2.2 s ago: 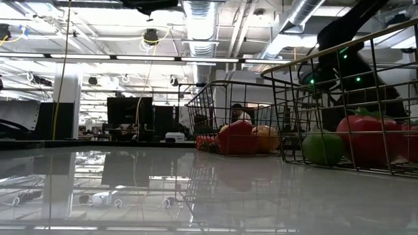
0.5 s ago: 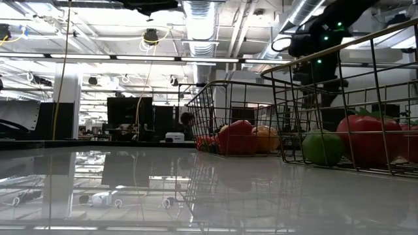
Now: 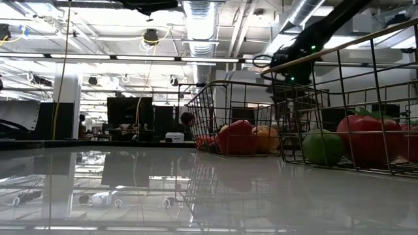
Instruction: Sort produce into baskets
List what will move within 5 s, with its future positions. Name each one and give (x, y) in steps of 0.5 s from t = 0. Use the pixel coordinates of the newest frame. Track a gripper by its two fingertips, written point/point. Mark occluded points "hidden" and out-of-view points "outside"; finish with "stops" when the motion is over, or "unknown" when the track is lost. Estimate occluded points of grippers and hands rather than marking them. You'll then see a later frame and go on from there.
wire basket with vegetables: (240, 119) (239, 119) (238, 119) (238, 119) (235, 119) (231, 119) (229, 119) (226, 119) (226, 119) (226, 115) (224, 113)
green lime: (323, 148) (323, 148) (318, 147) (313, 147) stops
large red strawberry with green leaves: (370, 139) (370, 139) (364, 139) (359, 140) stops
orange-brown onion: (265, 139) (263, 139) (262, 139) (262, 139) (261, 139) (256, 139) (254, 139) (252, 139) (252, 139) (251, 138) (249, 137)
pale yellow corn: (227, 134) (227, 134) (226, 134) (225, 134) (223, 134) (217, 133) (214, 133) (208, 133) (208, 133) (208, 131) (206, 130)
small red vegetable: (206, 143) (204, 143) (203, 143) (202, 143) (199, 143) (194, 143) (190, 143) (186, 143) (186, 143) (185, 140) (182, 138)
robot's left gripper: (178, 6)/(173, 2) (172, 27)/(171, 24) (148, 9)/(145, 4) (145, 5)/outside (145, 5)/outside (144, 9)/(140, 3) stops
robot's right gripper: (273, 120)/(289, 124) (248, 115)/(266, 120) (251, 116)/(270, 121) (252, 121)/(271, 125) (247, 120)/(266, 124) (236, 119)/(255, 125) (241, 124)/(260, 130) (243, 126)/(262, 130) (239, 122)/(253, 122) (242, 127)/(253, 125) (237, 122)/(248, 123)

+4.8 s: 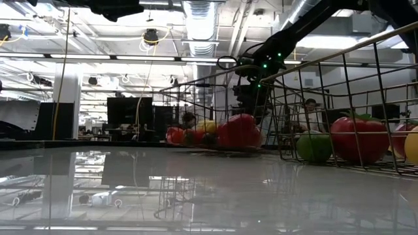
wire basket with vegetables: (225, 111) (223, 116) (221, 117) (218, 117) (210, 115) stops
red bell pepper: (238, 132) (232, 136) (230, 138) (226, 137) (210, 138) stops
orange-brown onion: (249, 136) (250, 139) (251, 140) (248, 139) (236, 140) stops
pale yellow corn: (207, 129) (205, 132) (204, 133) (201, 133) (189, 133) stops
small red vegetable: (183, 136) (180, 140) (178, 142) (173, 142) (160, 142) stops
small dark vegetable: (210, 140) (204, 146) (202, 148) (197, 149) (178, 148) stops
dark avocado: hidden hidden hidden hidden (252, 140) (258, 140) (263, 140) (265, 140) (266, 139) (272, 107) (320, 64)
robot's left gripper: (144, 11)/(140, 5) (144, 14)/(140, 9) (143, 16)/(139, 11) (143, 17)/(139, 12) (143, 18)/(139, 13) (142, 19)/(138, 15) (142, 20)/(138, 16) (142, 20)/(137, 16) (142, 21)/(137, 17) stops
robot's right gripper: (242, 127)/(253, 127) (246, 124)/(256, 124) (255, 127)/(261, 121) (242, 128)/(246, 119) (236, 127)/(241, 122) (242, 141)/(247, 134) (247, 138)/(253, 131) (259, 140)/(270, 136) (264, 148)/(275, 144) (267, 118)/(277, 116) (306, 64)/(313, 74)

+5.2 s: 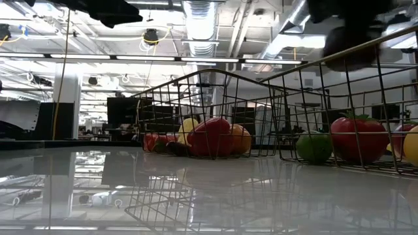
large red strawberry with green leaves: (360, 139) (338, 138) (342, 138) stops
dark avocado: (349, 50) (391, 121) (396, 138) stops
robot's left gripper: (142, 21)/(139, 15) (144, 13)/(140, 7) (144, 13)/(139, 6) (143, 13)/(139, 6) (142, 18)/(138, 12) (142, 19)/(138, 12) (142, 20)/(137, 14) stops
robot's right gripper: (346, 59)/(353, 74) (386, 67)/(394, 74) (360, 74)/(376, 75) (317, 97)/(335, 94) (315, 126)/(331, 120) (314, 139)/(330, 134) (317, 139)/(332, 133) (321, 149)/(335, 141) (322, 149)/(333, 143) (320, 135)/(335, 129) (319, 137)/(340, 131)

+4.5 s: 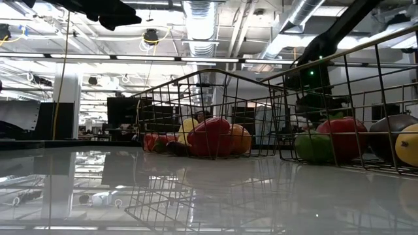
yellow pear: hidden hidden hidden hidden hidden (309, 116) (331, 117) (359, 118) (370, 142) stops
robot's right gripper: (320, 135)/(335, 129) (319, 137)/(340, 131) (322, 143)/(343, 137) (323, 144)/(342, 140) (322, 144)/(340, 140) (305, 121)/(319, 118) (307, 72)/(315, 77) (345, 55)/(349, 66) (383, 66)/(389, 69) (376, 83)/(400, 81) (396, 104)/outside

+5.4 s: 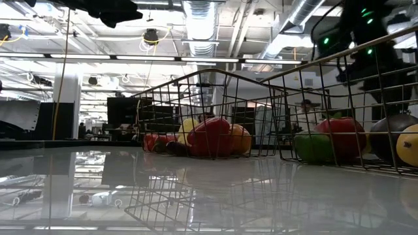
yellow pear: (370, 142) (370, 142) (370, 142) (370, 142) (370, 133) (360, 113) (342, 83) (346, 72) (359, 117) stops
robot's right gripper: (394, 114)/(409, 108) (390, 129)/(397, 124) (400, 137)/(411, 135) (409, 144)/(417, 140) (402, 136)/(408, 134) (355, 113)/(365, 112) (339, 75)/(345, 80) (344, 59)/(348, 69) (365, 65)/(374, 69) (391, 101)/(413, 103) (394, 104)/outside

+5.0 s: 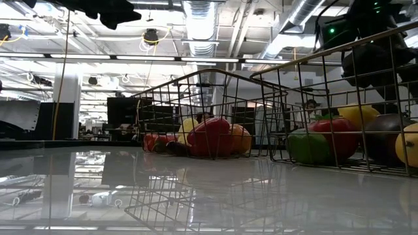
wire basket with fruit: (343, 110) (337, 105) (331, 101) (328, 99) stops
green lime: (308, 147) (299, 147) (291, 148) (288, 148) stops
large red strawberry with green leaves: (333, 140) (324, 139) (315, 139) (311, 138) stops
dark avocado: (389, 139) (382, 139) (375, 139) (371, 138) stops
yellow pear: (359, 117) (348, 115) (338, 113) (333, 112) stops
red apple: hidden hidden hidden hidden (372, 106) (336, 57) (334, 57) (406, 77) hidden hidden hidden
robot's left gripper: (141, 18)/(135, 10) (140, 20)/(134, 12) (140, 21)/(134, 13) (140, 21)/(133, 14) (141, 17)/(135, 10) (142, 16)/(136, 8) (145, 2)/outside (146, 3)/outside (123, 11)/(117, 0) (115, 20)/(111, 12) (121, 35)/(117, 30)
robot's right gripper: (394, 104)/outside (385, 114)/outside (409, 123)/outside outside (387, 126)/(413, 125) (327, 48)/(343, 71) (327, 47)/(334, 68) (336, 43)/(339, 62) (340, 55)/(342, 73) (345, 57)/(343, 80) (338, 47)/(336, 69)

